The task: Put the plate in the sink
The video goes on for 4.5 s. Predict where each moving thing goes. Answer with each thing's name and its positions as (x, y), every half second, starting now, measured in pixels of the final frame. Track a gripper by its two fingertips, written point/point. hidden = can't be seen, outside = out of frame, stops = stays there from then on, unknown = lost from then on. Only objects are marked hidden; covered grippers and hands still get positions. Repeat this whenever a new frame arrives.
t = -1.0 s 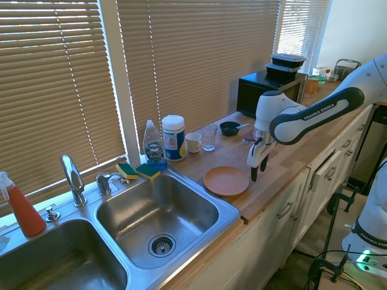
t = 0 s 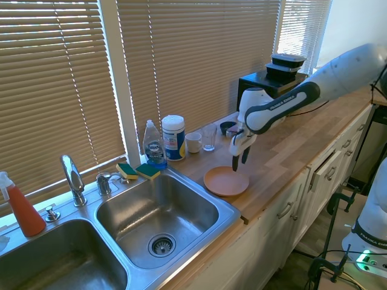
orange plate: (226, 181) (226, 181) (226, 182) (225, 183) (224, 183) (222, 182) (211, 178) (190, 184) (168, 206) (163, 227)
gripper: (242, 165)/(234, 172) (233, 169)/(228, 176) (233, 172)/(229, 178) (231, 173)/(228, 178) (227, 175)/(226, 177) (227, 175)/(227, 175) (221, 167)/(221, 167) (208, 163)/(208, 163) (176, 183)/(176, 183) (169, 212)/(169, 212)

